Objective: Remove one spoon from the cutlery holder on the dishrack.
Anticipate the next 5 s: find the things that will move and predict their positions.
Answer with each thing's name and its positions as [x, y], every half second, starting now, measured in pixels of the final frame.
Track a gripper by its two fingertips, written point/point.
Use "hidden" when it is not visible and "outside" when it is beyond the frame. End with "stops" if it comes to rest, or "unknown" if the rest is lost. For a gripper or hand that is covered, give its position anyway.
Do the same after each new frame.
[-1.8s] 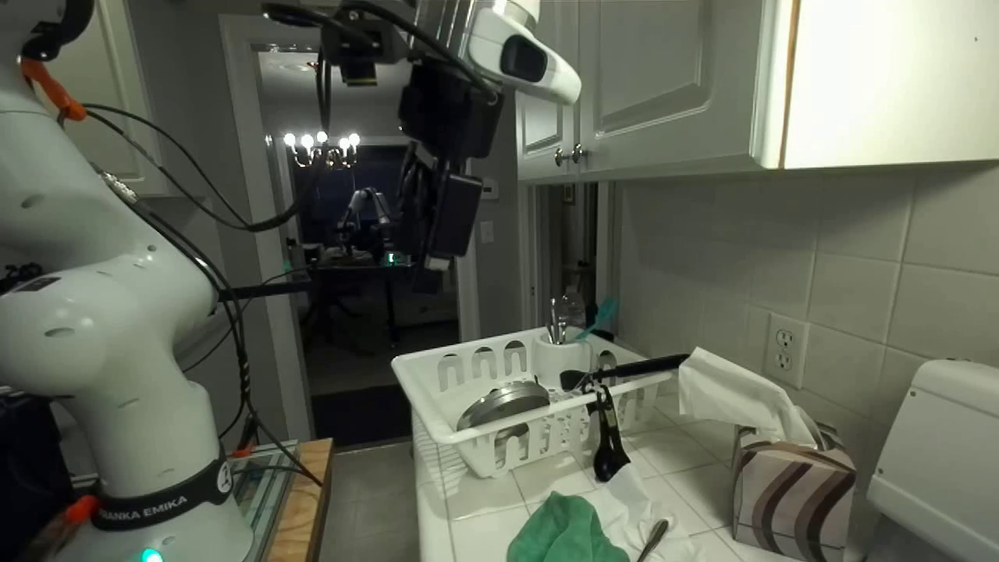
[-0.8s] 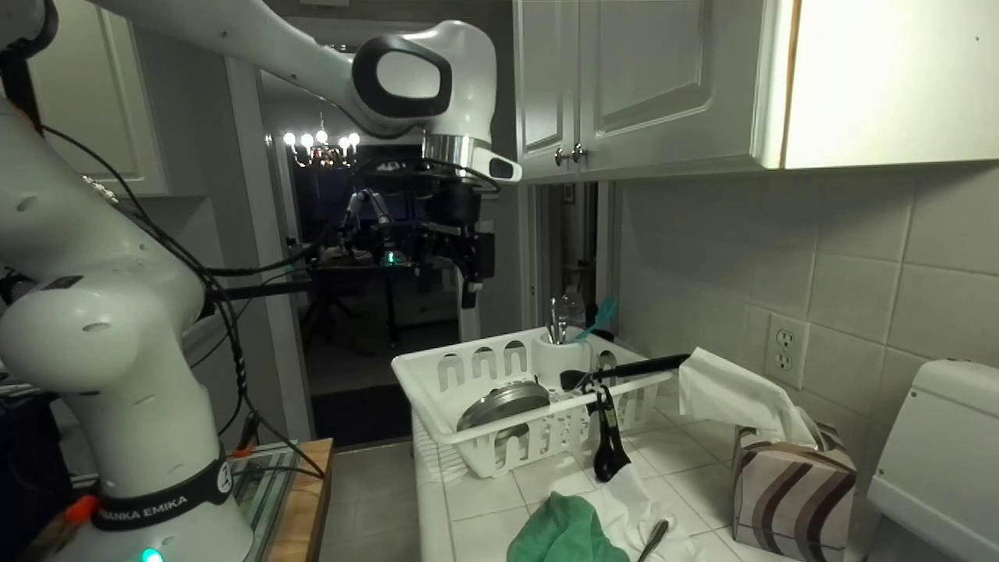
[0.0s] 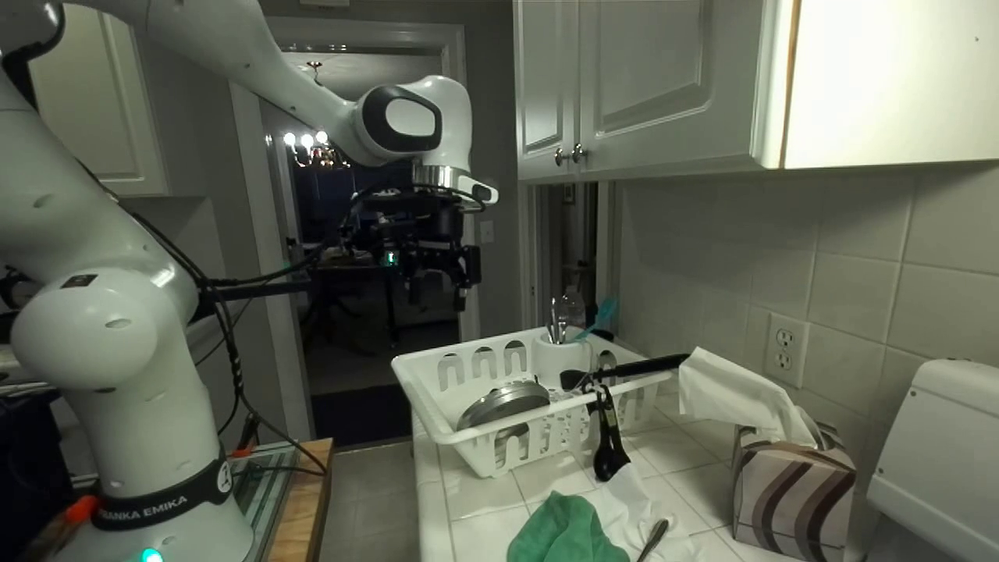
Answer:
gripper: [460, 309]/[419, 304] [497, 317]/[459, 324] [536, 320]/[500, 328] [533, 317]/[499, 324] [535, 317]/[502, 324] [539, 313]/[512, 319] [542, 317]/[520, 322] [556, 318]/[536, 321] [560, 320]/[546, 323] stops

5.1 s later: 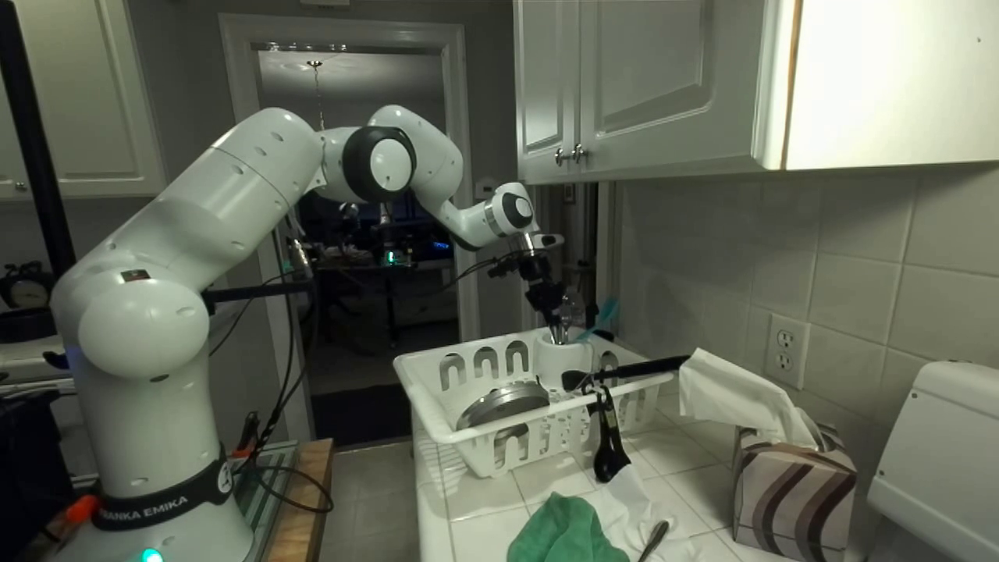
gripper: [558, 320]/[552, 321] [555, 320]/[549, 321] [551, 321]/[546, 322] [558, 320]/[547, 322] [559, 327]/[554, 328] [556, 331]/[556, 331] [550, 322]/[542, 323] [544, 309]/[518, 312] [548, 325]/[520, 326] [548, 339]/[524, 339] [552, 336]/[529, 335]

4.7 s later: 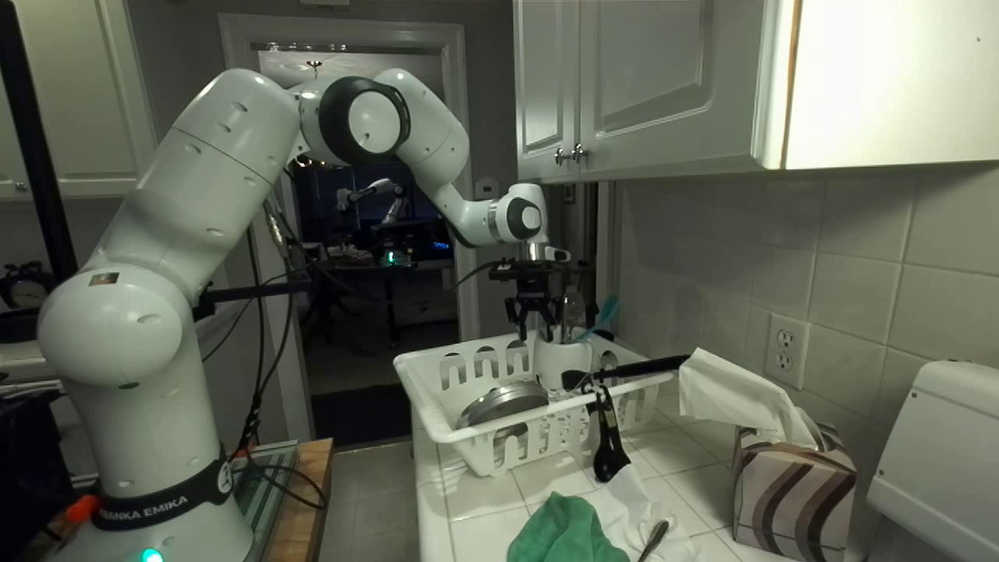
gripper: [550, 338]/[526, 337] [548, 335]/[533, 335] [539, 333]/[539, 333] [540, 329]/[537, 329] [549, 316]/[528, 318] [551, 322]/[531, 323] [552, 326]/[532, 326] [554, 326]/[533, 326] [561, 324]/[541, 326] [567, 328]/[547, 330] [572, 332]/[554, 334]

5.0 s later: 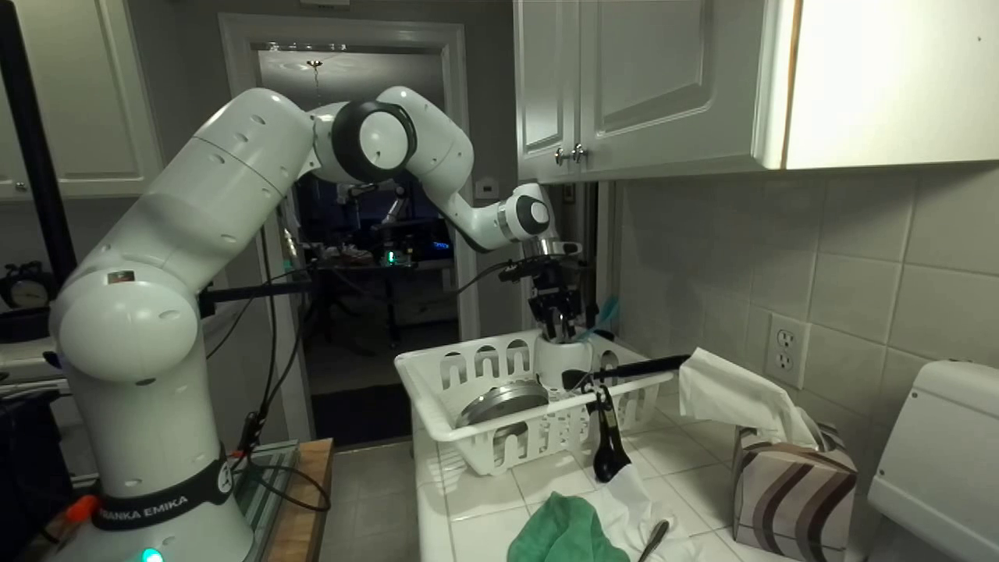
gripper: [572, 332]/[554, 334] [568, 333]/[553, 335] [565, 328]/[546, 330] [557, 311]/[542, 314] [553, 292]/[538, 297] [555, 302]/[537, 306] [550, 315]/[533, 317] [549, 320]/[532, 322] stops

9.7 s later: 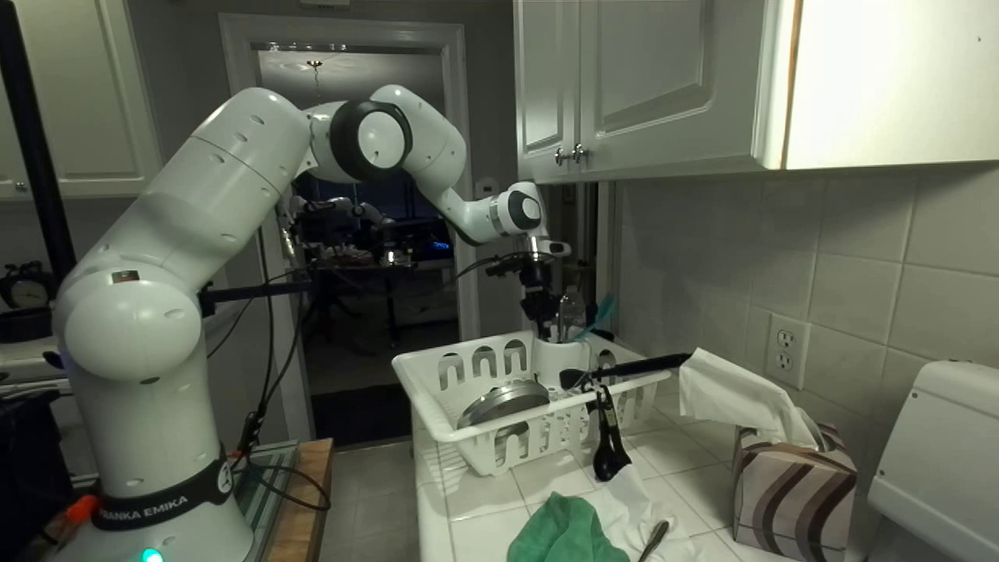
metal spoon: [557, 351] [559, 353] [556, 341] [548, 313] [537, 307] [528, 308] [532, 316] [541, 322] [542, 318] [540, 312] [516, 324]
gripper: [548, 334]/[545, 334] [545, 334]/[544, 334] [540, 322]/[540, 323] [536, 282]/[535, 282] [523, 285]/[522, 285] [514, 287]/[513, 287] [519, 296]/[519, 297] [527, 301]/[526, 301] [529, 299]/[528, 299] [527, 291]/[526, 291] [501, 299]/[500, 299]

